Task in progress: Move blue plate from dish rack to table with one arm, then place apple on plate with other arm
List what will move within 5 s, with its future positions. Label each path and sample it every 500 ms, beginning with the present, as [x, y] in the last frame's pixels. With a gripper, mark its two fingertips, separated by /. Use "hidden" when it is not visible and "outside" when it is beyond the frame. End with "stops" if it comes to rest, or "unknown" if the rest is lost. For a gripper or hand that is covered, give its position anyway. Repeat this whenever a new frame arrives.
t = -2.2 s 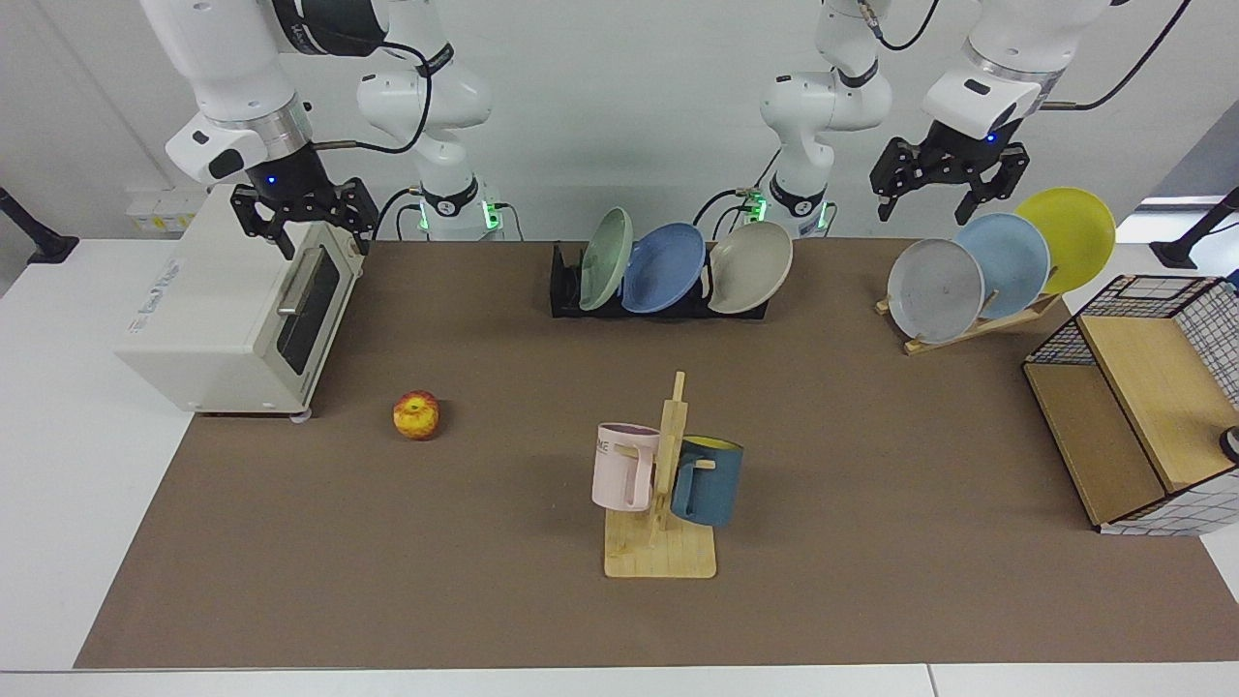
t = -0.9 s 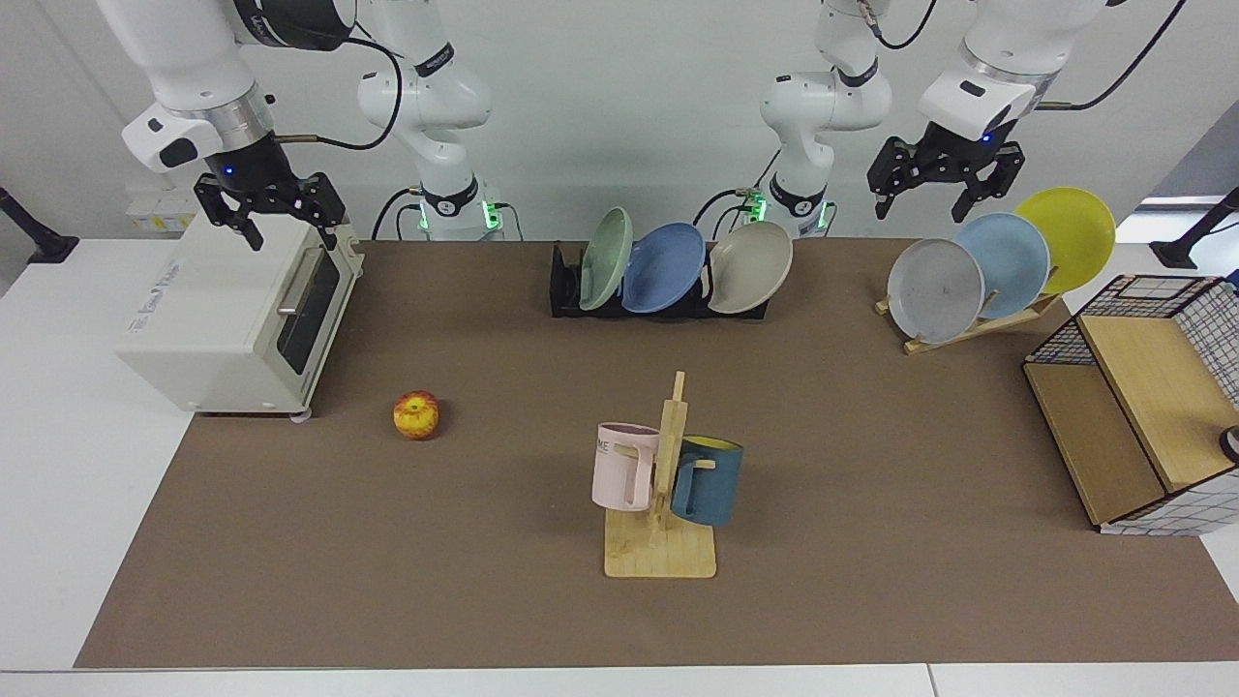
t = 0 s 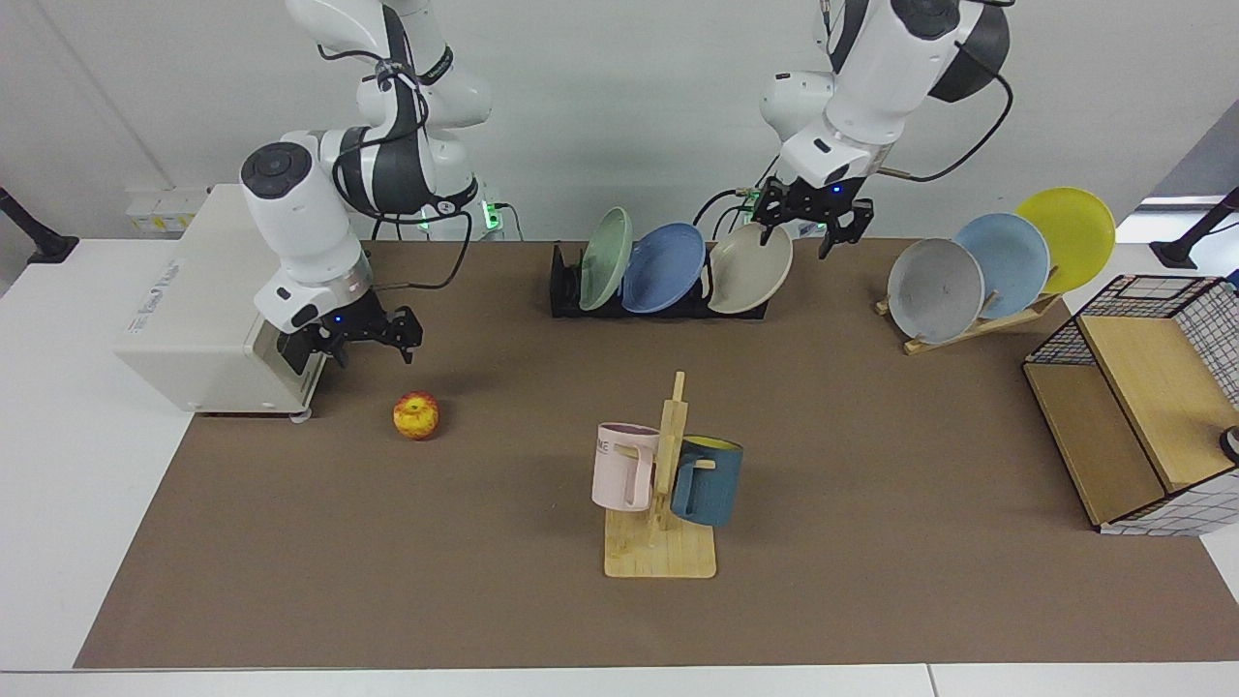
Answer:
blue plate: [662, 267] [662, 267] [662, 267] [663, 265] [680, 267] [726, 306] [742, 363] [709, 382] [669, 394] stops
red-yellow apple: [414, 414] [414, 414] [414, 414] [413, 415] [406, 413] [392, 396] [411, 367] [425, 366] [479, 371] [566, 365] [648, 362]
left gripper: [341, 366]/[408, 362] [370, 407]/[434, 403] [385, 422]/[446, 412] [391, 430]/[445, 419] [385, 426]/[433, 417] [369, 408]/[422, 400] [388, 379]/[441, 371] [400, 377]/[452, 371] [456, 383]/[504, 379] [544, 377]/[591, 373] [629, 374]/[674, 370]
right gripper: [763, 244]/[823, 257] [696, 257]/[750, 273] [673, 256]/[721, 269] [675, 253]/[704, 260] [703, 254]/[717, 257] [754, 294]/[767, 294] [773, 348]/[776, 355] [740, 370]/[745, 378] [709, 374]/[727, 390] [730, 377]/[763, 391] [780, 325]/[835, 335]

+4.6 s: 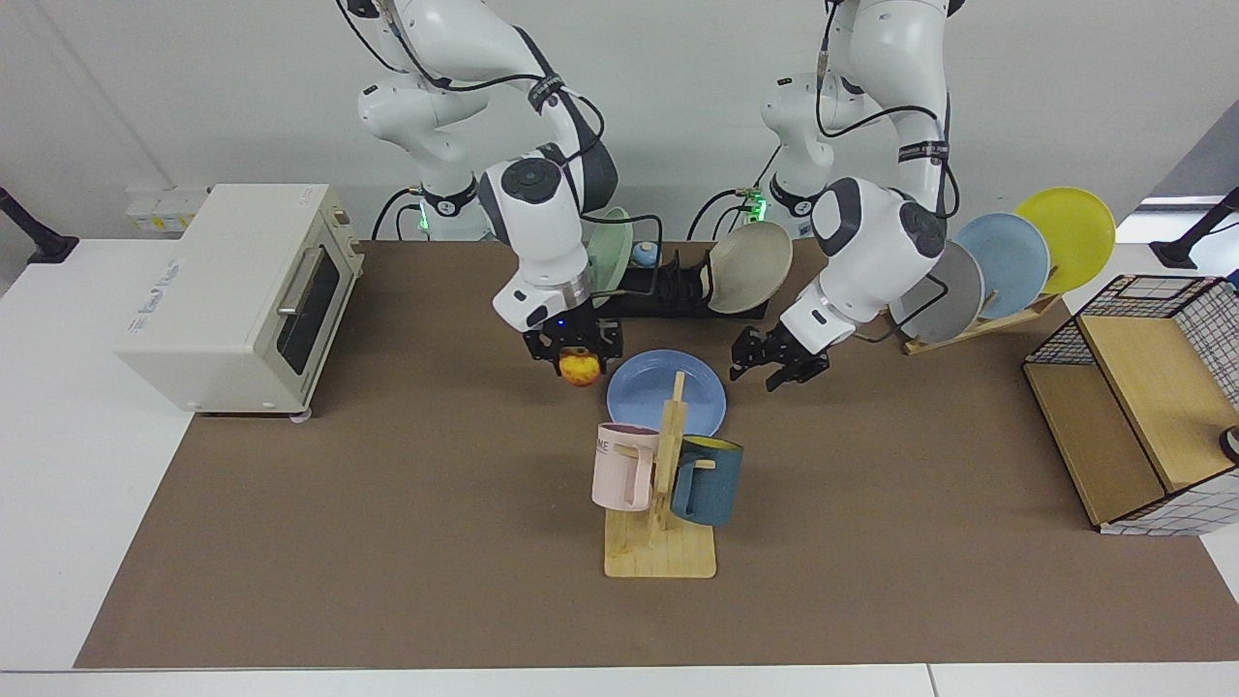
red-yellow apple: [579, 364] [658, 362] [660, 378] stops
left gripper: [558, 376]/[604, 372] [639, 374]/[683, 370] [642, 388]/[685, 386] [622, 399]/[685, 395] [530, 393]/[596, 392] [403, 361]/[475, 361] [331, 323]/[404, 320] [287, 297]/[361, 290] [284, 291]/[357, 285] [276, 292]/[350, 290] [279, 298]/[356, 296]
right gripper: [734, 378]/[769, 391] [787, 317]/[845, 326] [813, 277]/[886, 284] [830, 258]/[907, 262] [836, 243]/[913, 245] [841, 236]/[918, 238] [857, 236]/[933, 239] [872, 237]/[947, 242] [881, 240]/[956, 246] [886, 243]/[962, 251] [891, 244]/[968, 252]

